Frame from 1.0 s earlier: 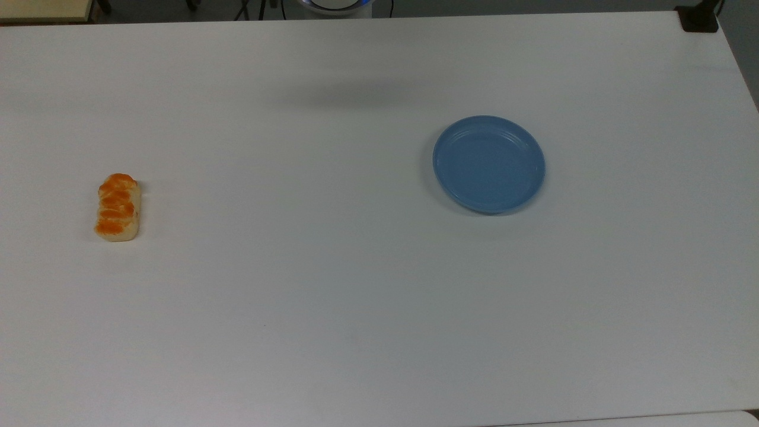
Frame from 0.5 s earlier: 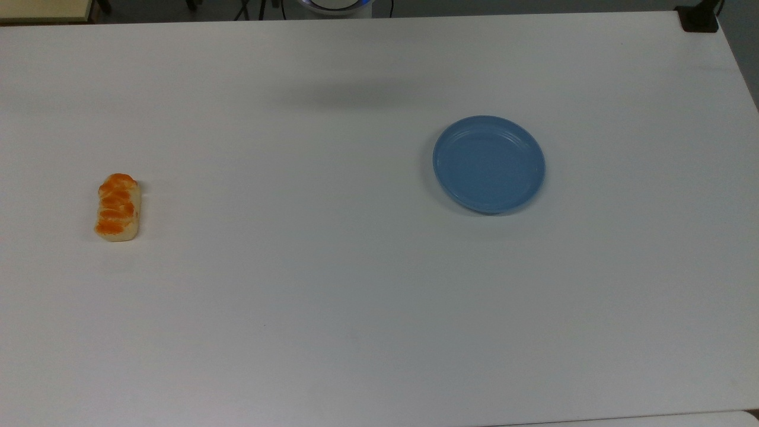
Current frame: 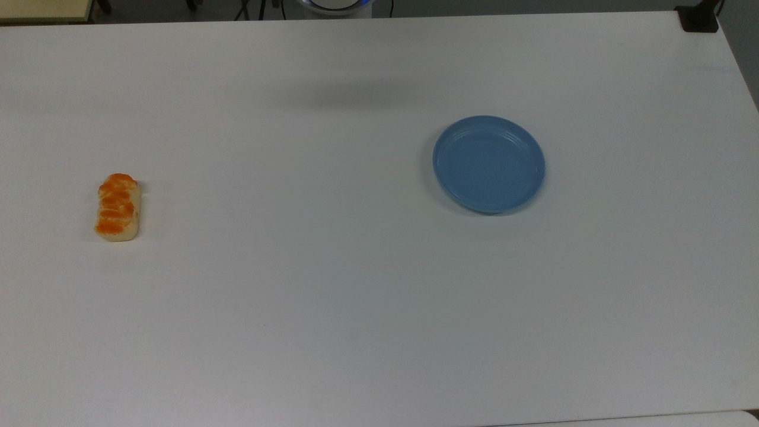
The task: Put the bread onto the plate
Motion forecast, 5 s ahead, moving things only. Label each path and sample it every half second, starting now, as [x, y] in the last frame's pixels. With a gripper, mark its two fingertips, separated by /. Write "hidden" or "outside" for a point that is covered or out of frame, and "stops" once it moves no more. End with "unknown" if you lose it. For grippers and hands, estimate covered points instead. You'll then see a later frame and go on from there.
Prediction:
black two-finger gripper: [198, 5]/[275, 7] [198, 5]/[275, 7] [199, 5]/[275, 7] [200, 6]/[276, 9] [199, 10]/[277, 7] [197, 14]/[275, 8] [155, 18]/[231, 16] [84, 70]/[159, 69] [76, 159]/[144, 164] [79, 192]/[135, 198] [99, 207]/[130, 210]

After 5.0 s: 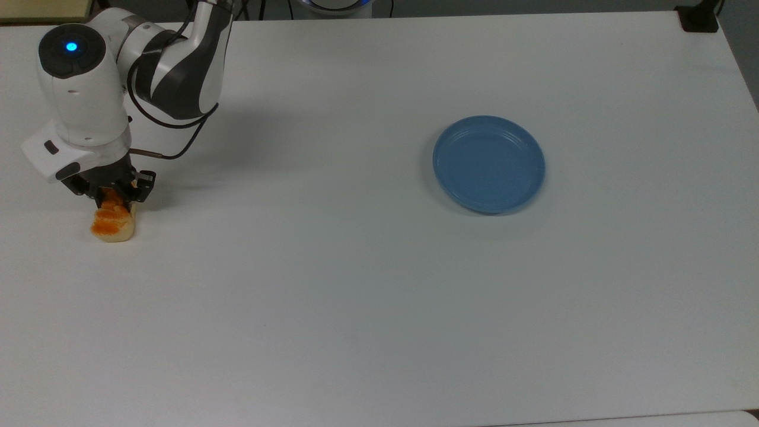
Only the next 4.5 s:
glazed bread roll: [116, 208] [139, 183] [287, 130] [409, 124] [476, 140] [486, 161] [486, 167] stops
black two-finger gripper: [100, 208]/[129, 211] [128, 179]/[147, 181] [277, 122]/[293, 125] [401, 119]/[414, 120] [471, 136]/[483, 136] [479, 158]/[497, 160] [460, 159]/[502, 165] [430, 141]/[490, 153] [314, 61]/[383, 78] [192, 30]/[267, 46]

